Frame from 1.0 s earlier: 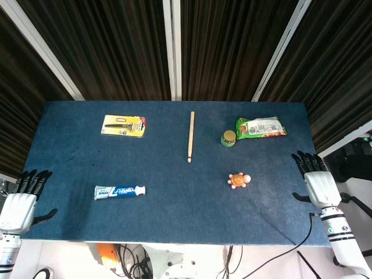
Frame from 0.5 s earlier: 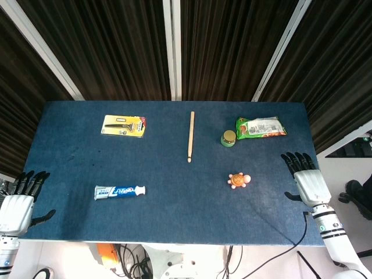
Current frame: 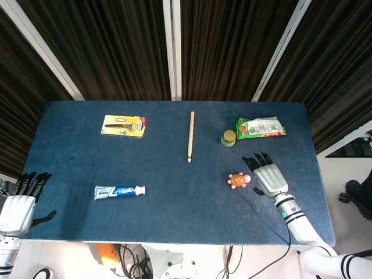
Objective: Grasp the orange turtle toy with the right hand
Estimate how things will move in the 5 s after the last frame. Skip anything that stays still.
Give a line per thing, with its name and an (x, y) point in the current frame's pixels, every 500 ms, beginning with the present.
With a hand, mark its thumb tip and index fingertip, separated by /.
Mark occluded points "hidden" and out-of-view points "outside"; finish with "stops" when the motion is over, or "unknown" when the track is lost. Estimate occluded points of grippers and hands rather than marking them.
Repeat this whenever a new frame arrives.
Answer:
left robot hand: (56, 212)/(51, 174) (54, 211)/(48, 174) (52, 211)/(46, 173) (52, 212)/(46, 174) (52, 212)/(47, 175) (51, 213)/(46, 175) stops
right robot hand: (254, 188)/(242, 157) (243, 187)/(233, 163) (237, 185)/(231, 170) (236, 185)/(231, 171) (241, 189)/(230, 164) (241, 187)/(231, 168) (237, 184)/(231, 173) (236, 183)/(232, 174) (241, 186)/(236, 174) (242, 188)/(237, 175) (238, 186)/(237, 178)

